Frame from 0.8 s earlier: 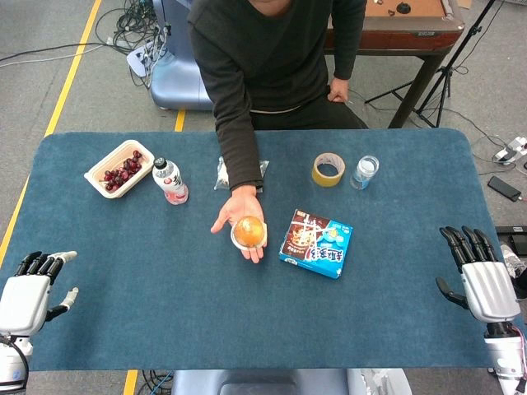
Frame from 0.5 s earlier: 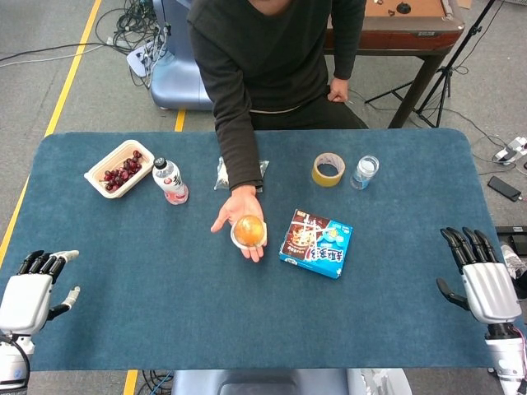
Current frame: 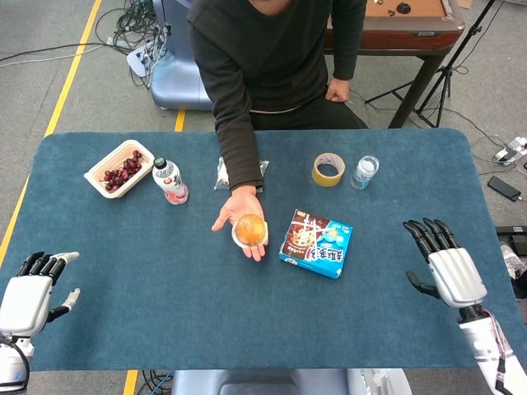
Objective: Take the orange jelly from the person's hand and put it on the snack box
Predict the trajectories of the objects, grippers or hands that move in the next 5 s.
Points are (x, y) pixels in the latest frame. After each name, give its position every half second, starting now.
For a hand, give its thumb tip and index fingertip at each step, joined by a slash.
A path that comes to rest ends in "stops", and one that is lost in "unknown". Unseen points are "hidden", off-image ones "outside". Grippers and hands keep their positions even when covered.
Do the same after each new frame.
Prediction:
orange jelly cup: (250, 230) (250, 230) (251, 230) (251, 231) (247, 231) (244, 229) (245, 225) (271, 217) (309, 220) (325, 233) (320, 227)
left robot hand: (78, 290)/(78, 254) (77, 293)/(77, 258) (73, 295)/(74, 263) (70, 296)/(71, 266) (67, 298)/(67, 268) (64, 299)/(64, 270) (62, 299)/(62, 270) (62, 298)/(63, 269) (68, 298)/(69, 270) stops
right robot hand: (408, 272)/(404, 223) (343, 258)/(326, 212) (305, 254)/(282, 208) (270, 249)/(243, 206) (252, 244)/(232, 212) (244, 241)/(229, 216) (244, 236)/(231, 212) (270, 229)/(259, 204) (306, 232)/(297, 207) (321, 244)/(312, 221) (324, 237)/(306, 203)

